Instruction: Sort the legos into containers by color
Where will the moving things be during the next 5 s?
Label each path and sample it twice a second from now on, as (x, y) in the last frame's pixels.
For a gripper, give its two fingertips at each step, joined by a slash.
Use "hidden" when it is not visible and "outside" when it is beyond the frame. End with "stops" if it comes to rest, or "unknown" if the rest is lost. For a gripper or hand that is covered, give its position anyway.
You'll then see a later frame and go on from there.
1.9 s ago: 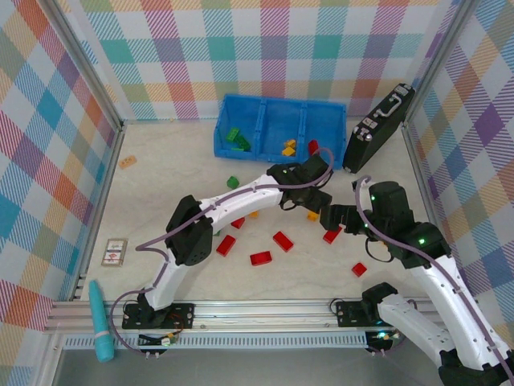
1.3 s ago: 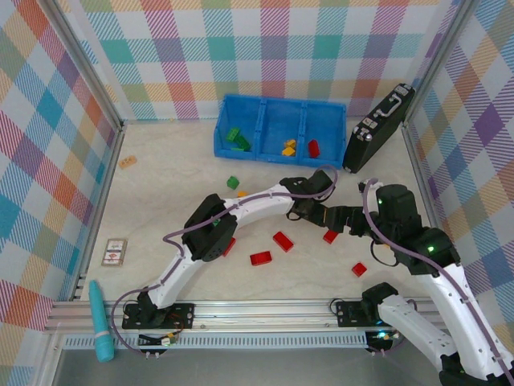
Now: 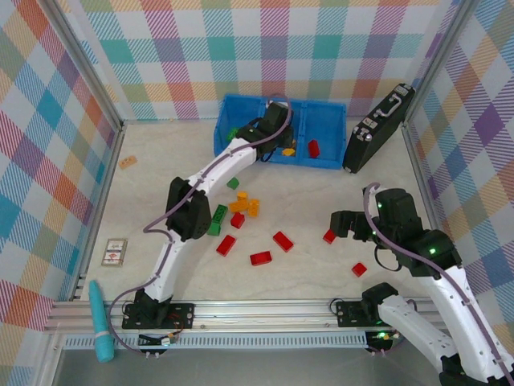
long red lego brick: (332, 234) (332, 234) (332, 234) (332, 234) (328, 232) (317, 228) (316, 228) (317, 228) hidden hidden (328, 151)
robot's left gripper: (278, 133)/(286, 133) (271, 138)/(282, 139) (278, 126)/(293, 128) (260, 76)/(282, 85) (218, 99)/(246, 114) (191, 123)/(220, 138) (185, 126)/(215, 141) (175, 134)/(206, 149) (169, 144)/(200, 157) stops
robot's right gripper: (335, 218)/(366, 218) (336, 214)/(366, 223) (332, 223)/(353, 242) (324, 225)/(342, 242) (325, 221)/(334, 228) (315, 223)/(330, 228) (310, 224)/(326, 227) (310, 229)/(321, 230) (309, 185)/(317, 185) (312, 143)/(321, 143) (315, 143)/(329, 142)

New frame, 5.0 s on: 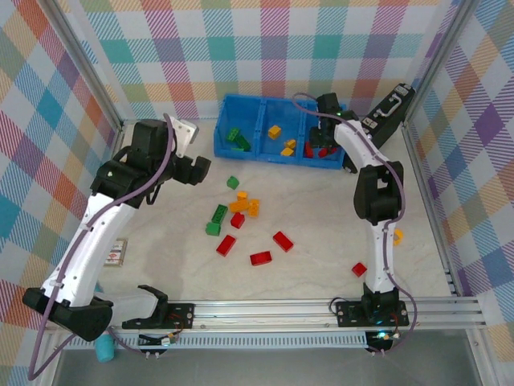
small red lego brick: (359, 269) (359, 269) (359, 269) (359, 269) (359, 269) hidden hidden (329, 150) hidden (331, 150) (331, 150)
robot's left gripper: (171, 147)/(202, 161) (167, 151)/(198, 163) (164, 153)/(196, 166) (164, 154)/(196, 167) (166, 155)/(198, 168) (166, 155)/(198, 168) (169, 155)/(200, 169) (170, 156)/(201, 169) (173, 157)/(203, 170) stops
robot's right gripper: (315, 143)/(329, 142) (344, 194)/(367, 205) (354, 246)/(371, 267) (355, 263)/(369, 282) (355, 266)/(363, 276) (347, 216)/(354, 222) (321, 145)/(328, 146) (311, 138)/(321, 137) (303, 151)/(323, 146) (277, 220)/(295, 208) (273, 240)/(291, 226)

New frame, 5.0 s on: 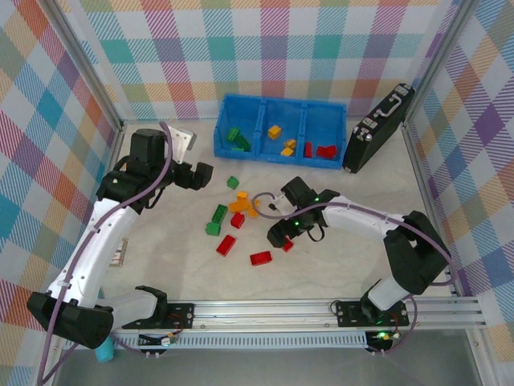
long red lego brick: (283, 241) (283, 241) (290, 237) hidden hidden (324, 144) (322, 132) (322, 132) (322, 132) hidden (322, 132)
robot's left gripper: (176, 155)/(206, 167) (176, 155)/(206, 167) (176, 155)/(206, 167) (184, 165)/(212, 174) (191, 173)/(218, 179) (206, 174)/(232, 182) (217, 177)/(238, 182) (224, 180)/(240, 183) (228, 179)/(237, 181) (230, 160)/(239, 161) (238, 128)/(247, 129)
robot's right gripper: (273, 240)/(291, 225) (275, 243)/(290, 233) (285, 237)/(292, 233) (318, 153)/(326, 150) (313, 131)/(321, 127) (317, 135)/(329, 130) (311, 124)/(328, 118) (313, 115)/(333, 108) (317, 114)/(339, 108) (319, 122)/(342, 116) (314, 136)/(335, 133)

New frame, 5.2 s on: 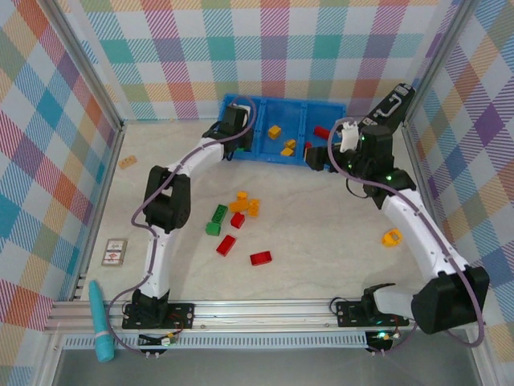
robot's left gripper: (239, 132)/(248, 134) (236, 139)/(246, 140) (227, 140)/(243, 144) (202, 164)/(223, 170) (203, 200)/(224, 207) (210, 209)/(227, 215) (212, 215)/(225, 219) (215, 210)/(222, 212) (238, 149)/(246, 151) (228, 138)/(236, 139) (228, 143)/(239, 144)
robot's right gripper: (307, 151)/(328, 147) (305, 173)/(327, 168) (305, 178)/(328, 172) (301, 183)/(323, 176) (297, 185)/(319, 177) (297, 185)/(319, 177) (298, 185)/(320, 177) (299, 190)/(322, 182) (298, 199)/(321, 189) (300, 204)/(324, 195) (303, 204)/(327, 195)

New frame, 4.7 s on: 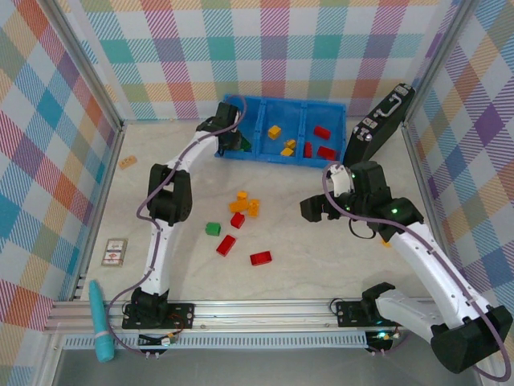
small green lego brick: (213, 229) (213, 229) (213, 229) (213, 229) (213, 229) hidden hidden hidden hidden (236, 146) (244, 148)
robot's left gripper: (228, 140)/(236, 141) (228, 139)/(242, 141) (205, 129)/(223, 131) (193, 195)/(213, 197) (202, 220)/(223, 223) (206, 229)/(225, 231) (211, 229)/(223, 230) (221, 185)/(233, 187) (226, 146)/(238, 148) (227, 134)/(240, 135) (223, 129)/(239, 130)
robot's right gripper: (302, 205)/(325, 197) (303, 204)/(327, 196) (299, 206)/(323, 197) (294, 207)/(317, 196) (295, 207)/(317, 197) (295, 207)/(317, 197) (295, 206)/(318, 197) (295, 210)/(318, 201) (299, 216)/(322, 205) (291, 229)/(311, 212) (283, 233)/(298, 209)

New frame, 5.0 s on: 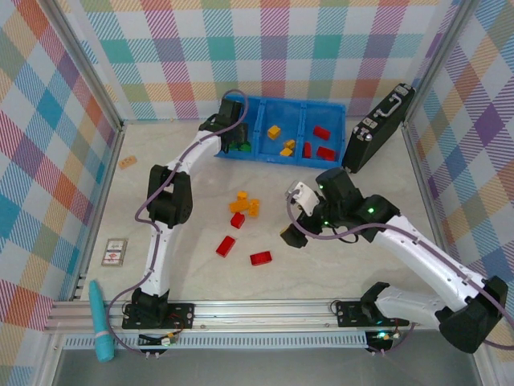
long red lego brick: (260, 258) (260, 258) (260, 258) (260, 260) (259, 261) hidden hidden (333, 142) stops
robot's left gripper: (223, 129)/(239, 130) (199, 85)/(223, 87) (150, 121)/(181, 127) (153, 177)/(183, 187) (170, 190)/(197, 201) (173, 187)/(202, 198) (174, 186)/(203, 197) (169, 184)/(199, 194) (168, 185)/(198, 194) (163, 184)/(194, 192) (158, 184)/(190, 191)
robot's right gripper: (283, 233)/(298, 209) (276, 264)/(278, 234) (265, 275)/(259, 247) (260, 273)/(258, 251) (260, 267)/(260, 258) (282, 199)/(287, 192) (322, 133)/(330, 129) (322, 131)/(332, 128) (321, 136)/(333, 132) (269, 165)/(284, 151) (236, 222)/(243, 202)

